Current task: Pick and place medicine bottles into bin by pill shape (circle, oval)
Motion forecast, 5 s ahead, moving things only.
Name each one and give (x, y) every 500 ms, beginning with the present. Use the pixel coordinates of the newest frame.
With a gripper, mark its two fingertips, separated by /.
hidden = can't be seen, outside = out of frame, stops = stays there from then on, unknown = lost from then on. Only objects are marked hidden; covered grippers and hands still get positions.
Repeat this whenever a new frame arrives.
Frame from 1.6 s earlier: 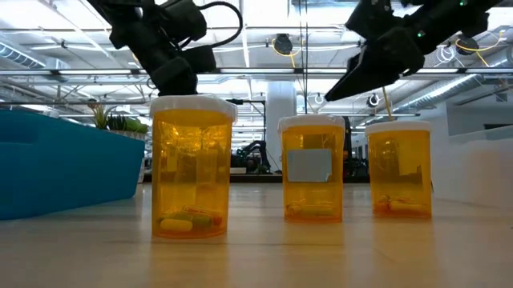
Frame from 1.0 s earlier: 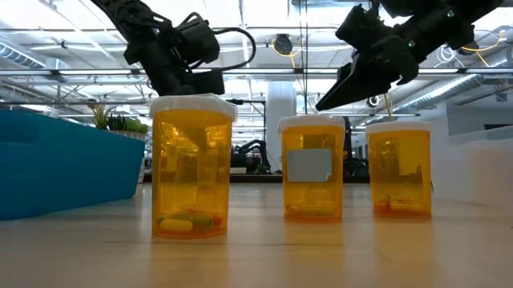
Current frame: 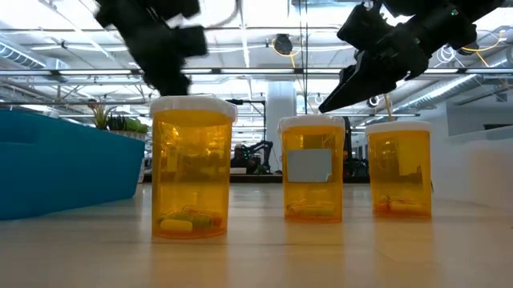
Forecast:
amber pill bottle with white cap: hidden hidden (103, 111) (110, 151) hidden hidden hidden hidden hidden hidden hidden
robot's left gripper: (195, 118)/(191, 112) (123, 50)/(108, 29) (115, 101)/(98, 97) (120, 139)/(107, 143) (120, 141)/(103, 147) (119, 81)/(96, 59) (130, 35)/outside outside (169, 33)/outside (205, 76)/(203, 19) (205, 104)/(196, 67)
robot's right gripper: (330, 104)/(324, 106) (333, 71)/(325, 83) (330, 61)/(323, 77) (330, 62)/(323, 77) (335, 61)/(325, 76) (343, 72)/(332, 85) (342, 71)/(332, 86) (359, 53)/(342, 72) (370, 44)/(350, 65) (371, 47)/(349, 64) (361, 52)/(341, 66)

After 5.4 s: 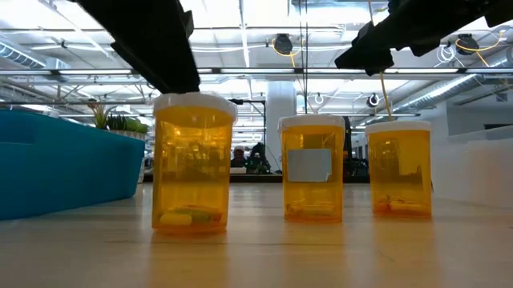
amber pill bottle with white cap: (192, 164) (188, 166) (192, 166) (183, 127) (136, 34) (79, 0) (46, 68) hidden hidden hidden hidden
robot's left gripper: (200, 116)/(189, 93) (200, 122)/(191, 113) (208, 136)/(208, 133) (201, 138)/(195, 135) (160, 18)/outside outside (59, 61)/(37, 53) (37, 130)/(17, 133) (36, 142)/(14, 148) (52, 95)/(24, 90) (160, 32)/(153, 4)
robot's right gripper: (361, 51)/(342, 66) (361, 53)/(342, 68) (362, 55)/(341, 66) (362, 55)/(341, 66) (364, 57)/(343, 68) (363, 56)/(342, 67) (362, 54)/(342, 66) (362, 54)/(342, 66) (363, 53)/(342, 66) (363, 53)/(343, 67) (378, 62)/(355, 76)

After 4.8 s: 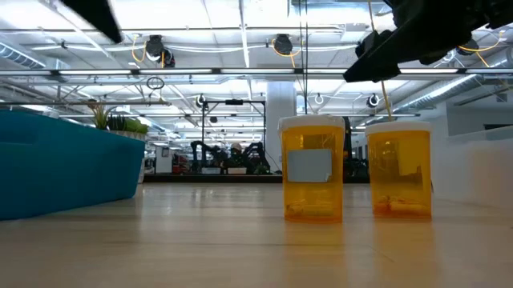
amber pill bottle with gray label: (313, 168) (313, 168) (313, 168) (313, 168) (307, 152) (302, 137) (271, 94) (175, 39) (105, 64) (81, 103) (72, 134)
robot's left gripper: (120, 43)/(106, 21) (206, 26)/outside (272, 72)/(282, 34) (297, 127)/(326, 106) (303, 154)/(331, 152) (311, 151)/(330, 147) (277, 91)/(285, 72) (186, 27)/(181, 6) (120, 56)/(106, 46) (97, 93)/(84, 82) (89, 132)/(74, 125)
robot's right gripper: (370, 64)/(349, 77) (396, 68)/(370, 84) (407, 71)/(379, 88) (410, 78)/(382, 93) (411, 78)/(382, 93) (411, 78)/(382, 93) (411, 78)/(382, 93) (410, 76)/(382, 92) (405, 67)/(378, 85) (403, 61)/(375, 79) (402, 62)/(373, 79)

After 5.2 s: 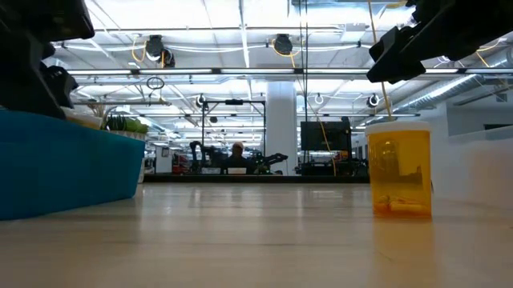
amber pill bottle with white cap: (400, 170) (400, 170) (400, 170) (400, 170) (400, 170) (397, 170) (383, 170) (375, 170) stops
robot's left gripper: (84, 141)/(67, 136) (82, 152)/(59, 150) (75, 146)/(42, 140) (83, 102)/(52, 89) (168, 52)/(165, 35) (225, 61)/(231, 43) (289, 79)/(303, 55) (343, 103)/(376, 77) (345, 82)/(368, 54) (362, 126)/(395, 116) (359, 151)/(385, 152)
robot's right gripper: (402, 62)/(373, 79) (402, 62)/(373, 79) (402, 62)/(374, 79) (409, 67)/(380, 84) (428, 88)/(396, 103) (435, 136)/(411, 145) (394, 152)/(376, 158) (403, 108)/(384, 117) (412, 92)/(393, 101) (415, 95)/(396, 102) (417, 94)/(398, 103)

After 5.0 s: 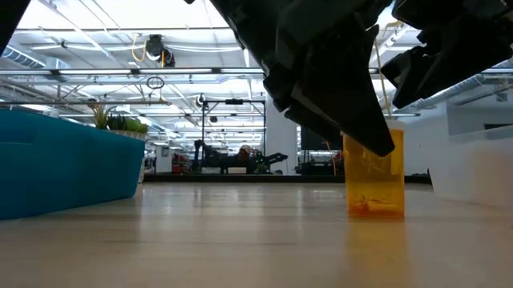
amber pill bottle with white cap: (374, 170) (287, 113) (201, 57) (115, 0) (38, 13) (0, 68) (0, 120) hidden hidden hidden hidden
robot's left gripper: (359, 151)/(385, 152) (355, 130)/(374, 122) (249, 53)/(252, 29) outside outside outside outside outside outside (72, 16)/outside (138, 3)/(138, 3)
robot's right gripper: (417, 94)/(398, 103) (418, 96)/(399, 104) (418, 96)/(399, 104) (414, 89)/(395, 98) (409, 81)/(391, 92) (403, 71)/(385, 83) (403, 71)/(385, 83) (419, 71)/(396, 83) (426, 70)/(402, 82) (408, 58)/(386, 66) (363, 23)/(363, 23)

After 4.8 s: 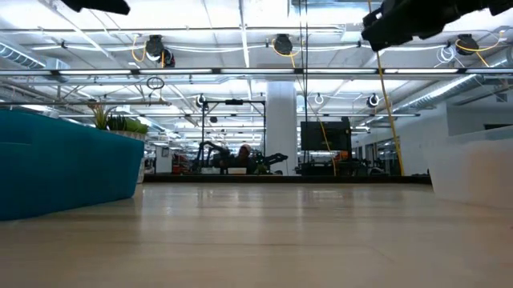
robot's left gripper: (128, 10)/(126, 7) (139, 26)/(138, 26) (131, 63)/(131, 62) (122, 75)/(121, 74) (119, 66)/(119, 66) (119, 65)/(119, 65) (113, 57)/(113, 57) (110, 52)/(109, 51) stops
robot's right gripper: (369, 39)/(368, 39) (364, 12)/(364, 12) (389, 49)/(389, 49) (401, 75)/(401, 75) (406, 68)/(406, 68) (404, 79)/(404, 79) (423, 64)/(423, 64) (430, 55)/(430, 55) (419, 64)/(419, 64) (410, 73)/(410, 73) (408, 74)/(408, 74)

